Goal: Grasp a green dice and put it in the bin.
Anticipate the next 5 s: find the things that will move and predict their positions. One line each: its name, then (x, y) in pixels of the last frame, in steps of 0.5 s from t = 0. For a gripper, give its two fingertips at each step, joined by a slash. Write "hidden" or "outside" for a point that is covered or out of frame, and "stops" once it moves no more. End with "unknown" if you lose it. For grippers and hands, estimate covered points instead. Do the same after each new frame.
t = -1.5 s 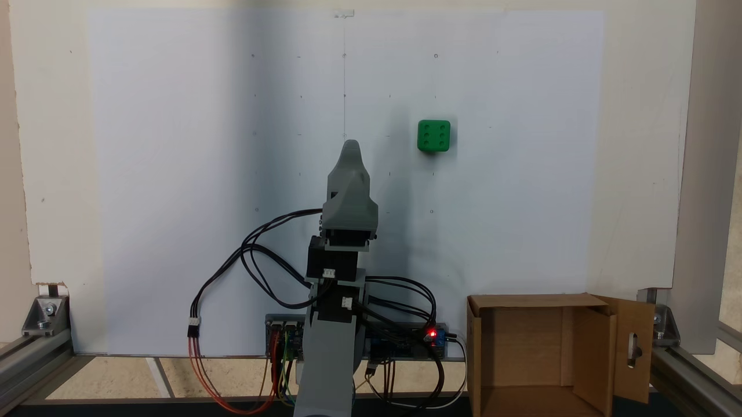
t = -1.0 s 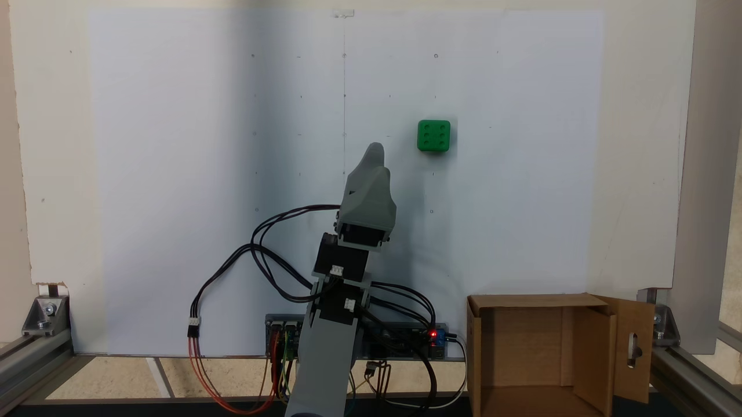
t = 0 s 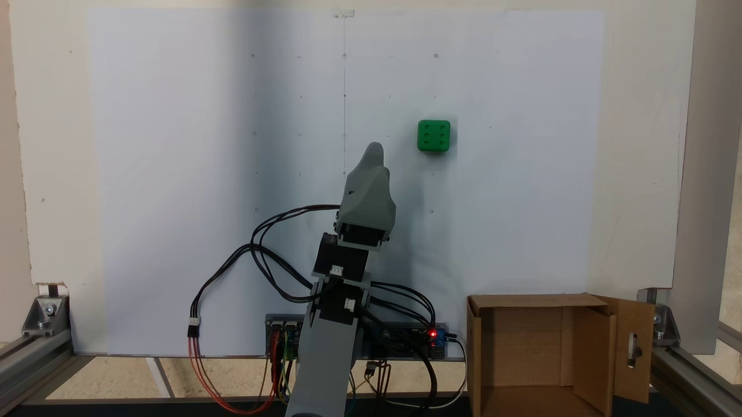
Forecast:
gripper: (366, 208)/(365, 176) (368, 209)/(368, 177) (355, 184)/(355, 162) (361, 106)/(357, 119) (382, 117)/(370, 151) (416, 136)/(407, 186) (431, 95)/(430, 148) (428, 75)/(428, 128) (449, 73)/(446, 125) (448, 67)/(446, 117) (440, 76)/(440, 123)

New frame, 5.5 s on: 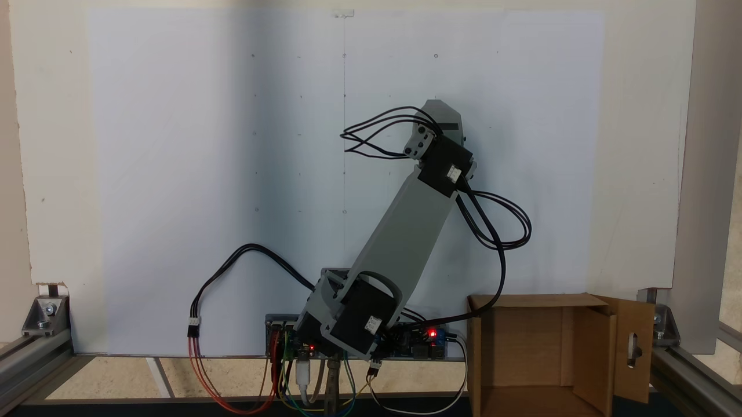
gripper: (442, 75)/(443, 121) (448, 76)/(448, 119) (447, 79)/(448, 118) (447, 86)/(448, 116) (442, 91)/(443, 113) (520, 134)/(504, 156) (616, 350)/(586, 347) (605, 356)/(581, 353) (658, 346)/(601, 341) (535, 90)/(488, 124) (319, 81)/(319, 121)

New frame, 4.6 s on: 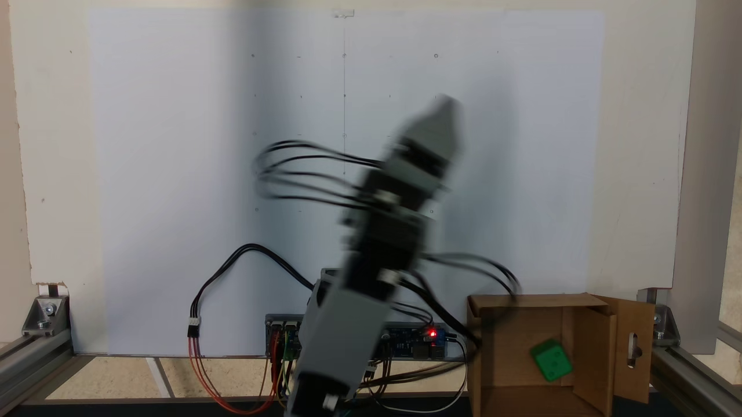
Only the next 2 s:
gripper: (460, 57)/(428, 101) (322, 88)/(321, 123) (345, 105)/(340, 107) (345, 149)/(341, 132) (342, 210)/(339, 175)

